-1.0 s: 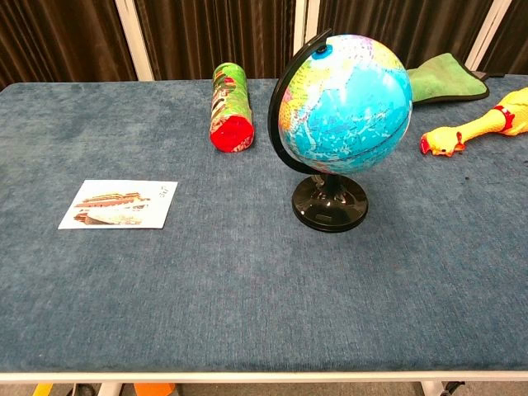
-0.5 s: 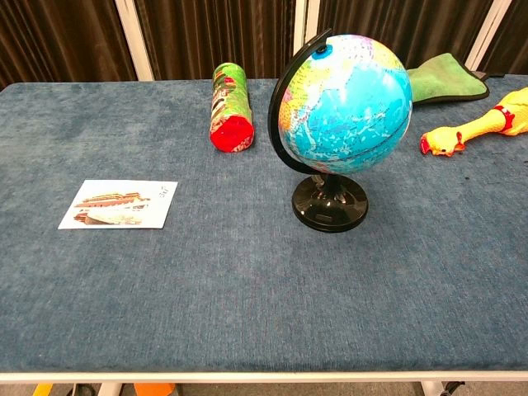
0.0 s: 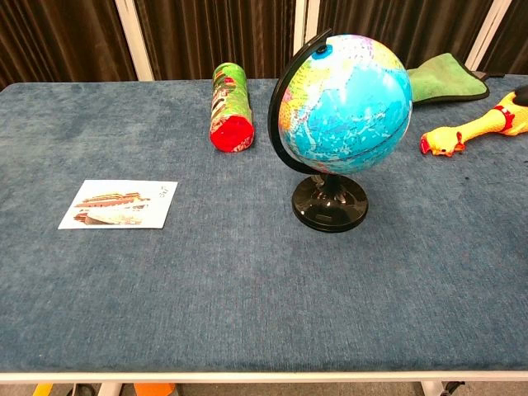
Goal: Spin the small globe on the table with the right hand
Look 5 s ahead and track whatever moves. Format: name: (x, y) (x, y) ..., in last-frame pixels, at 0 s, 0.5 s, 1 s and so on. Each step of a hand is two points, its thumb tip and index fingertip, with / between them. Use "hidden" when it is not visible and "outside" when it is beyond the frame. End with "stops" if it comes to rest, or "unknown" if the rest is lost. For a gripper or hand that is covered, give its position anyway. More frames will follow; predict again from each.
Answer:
right robot hand: (526, 148)/(513, 100) (526, 141)/(427, 91) (508, 176)/(381, 142) (501, 153)/(385, 121) (503, 120)/(401, 86) (521, 87)/(441, 47) (526, 96)/(443, 51) (514, 108)/(411, 68) (478, 85)/(391, 58) (469, 82)/(391, 57) (500, 102)/(401, 71)

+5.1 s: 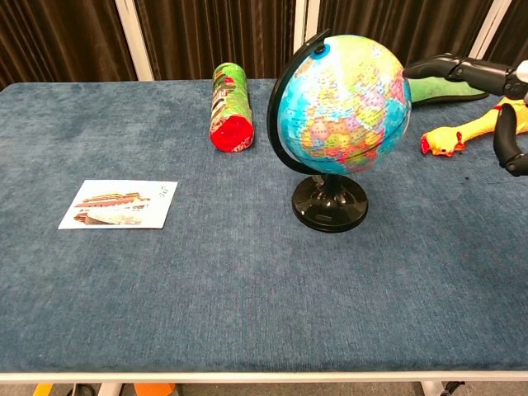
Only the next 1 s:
small globe on black stand: (337, 124) (328, 114) (326, 120)
right robot hand: (507, 106)/(403, 73) (464, 81)/(374, 51) (483, 68)/(406, 45)

